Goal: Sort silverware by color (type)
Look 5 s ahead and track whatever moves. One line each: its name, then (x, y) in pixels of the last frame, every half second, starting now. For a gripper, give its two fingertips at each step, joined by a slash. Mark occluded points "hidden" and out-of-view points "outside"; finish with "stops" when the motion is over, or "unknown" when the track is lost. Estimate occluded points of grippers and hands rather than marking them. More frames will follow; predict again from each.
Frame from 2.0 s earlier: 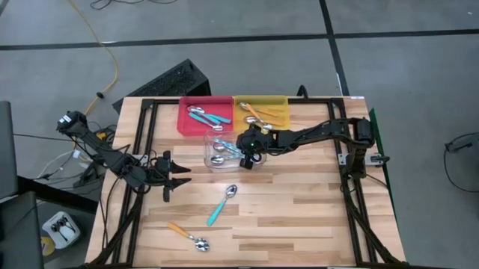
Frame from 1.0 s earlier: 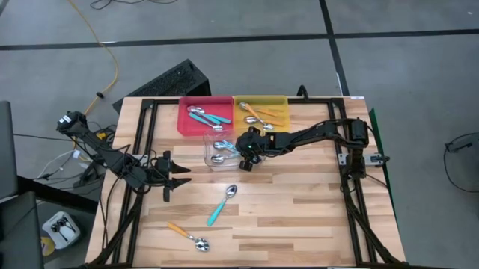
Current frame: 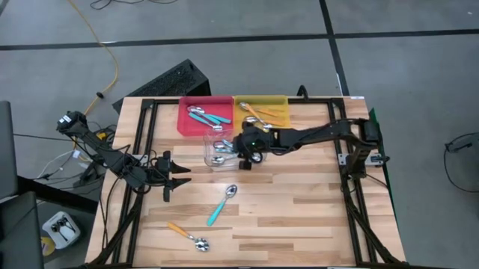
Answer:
teal-handled spoon: (222, 205) (222, 205) (222, 205) (222, 205) (222, 205) (224, 205) (232, 215) (239, 219) (241, 220) (254, 217) (258, 216)
robot's right gripper: (230, 151)/(231, 144) (222, 186)/(220, 179) (220, 205)/(217, 198) (222, 205)/(219, 200) (225, 201)/(222, 195) (228, 200)/(226, 194) (236, 211)/(233, 205) (239, 212)/(235, 206) (240, 214)/(235, 209) (243, 214)/(237, 209) (237, 210)/(234, 204)

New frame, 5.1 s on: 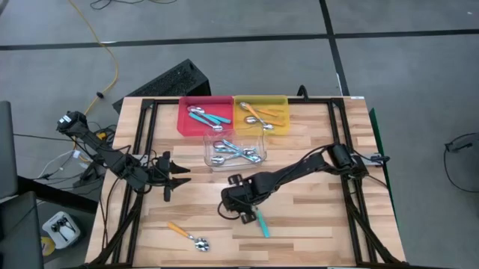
teal-handled spoon: (259, 216) (259, 216) (259, 216) (259, 216) (260, 215) (260, 214) (257, 212) (246, 203) (243, 181) (246, 154) (230, 121)
robot's left gripper: (190, 171)/(191, 179) (190, 171)/(191, 178) (190, 169)/(191, 176) (190, 169)/(191, 176) (190, 169)/(191, 176) (189, 167)/(191, 174) (189, 166)/(191, 173) (189, 166)/(190, 173) (188, 166)/(190, 174) (188, 165)/(190, 172) (187, 161)/(189, 168)
robot's right gripper: (235, 207)/(233, 200) (254, 205)/(257, 198) (254, 205)/(259, 200) (255, 207)/(259, 202) (253, 207)/(258, 203) (254, 205)/(256, 203) (252, 206)/(252, 205) (242, 198)/(242, 198) (233, 184)/(233, 183) (241, 149)/(241, 148) (220, 117)/(220, 117)

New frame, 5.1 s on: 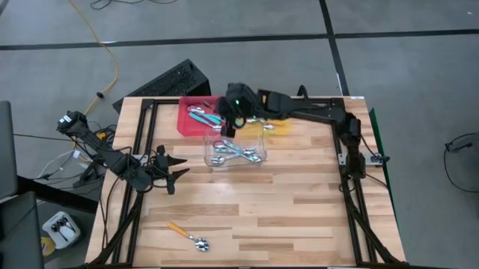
teal-handled spoon: (225, 114) (215, 97) (214, 100) (213, 104) (213, 106) (213, 108) stops
robot's right gripper: (215, 110)/(215, 109) (209, 94)/(209, 93) (206, 99)/(206, 99) (207, 100)/(207, 100) (208, 95)/(208, 95) (207, 103)/(207, 103) (209, 101)/(209, 101) (207, 108)/(207, 108) stops

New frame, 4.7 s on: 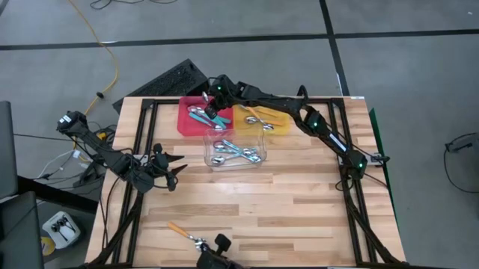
robot's left gripper: (184, 157)/(187, 164) (184, 157)/(187, 164) (184, 157)/(187, 164) (184, 157)/(187, 164) (184, 157)/(187, 164) (185, 161)/(188, 168) (188, 194)/(184, 202) (187, 208)/(183, 216) (187, 211)/(184, 219) (190, 214)/(187, 222) (190, 217)/(186, 225)
robot's right gripper: (208, 106)/(208, 105) (207, 108)/(207, 108) (209, 111)/(209, 110) (209, 110)/(210, 110) (208, 111)/(210, 109) (205, 111)/(207, 109) (220, 109)/(221, 107) (237, 134)/(237, 131) (244, 155)/(244, 151) stops

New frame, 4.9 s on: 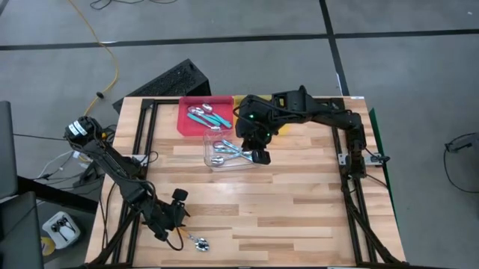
robot's left gripper: (190, 217)/(186, 225) (190, 217)/(186, 225) (191, 215)/(187, 223) (191, 215)/(188, 222) (192, 215)/(189, 223) (192, 216)/(188, 225) (190, 217)/(184, 229) (190, 220)/(183, 232) (190, 226)/(184, 238) (194, 229)/(187, 241) (194, 228)/(188, 241)
robot's right gripper: (243, 151)/(243, 148) (243, 151)/(243, 148) (262, 154)/(261, 150) (286, 143)/(284, 140) (286, 152)/(285, 148) (285, 157)/(284, 154) (284, 159)/(283, 156) (283, 160)/(282, 156) stops

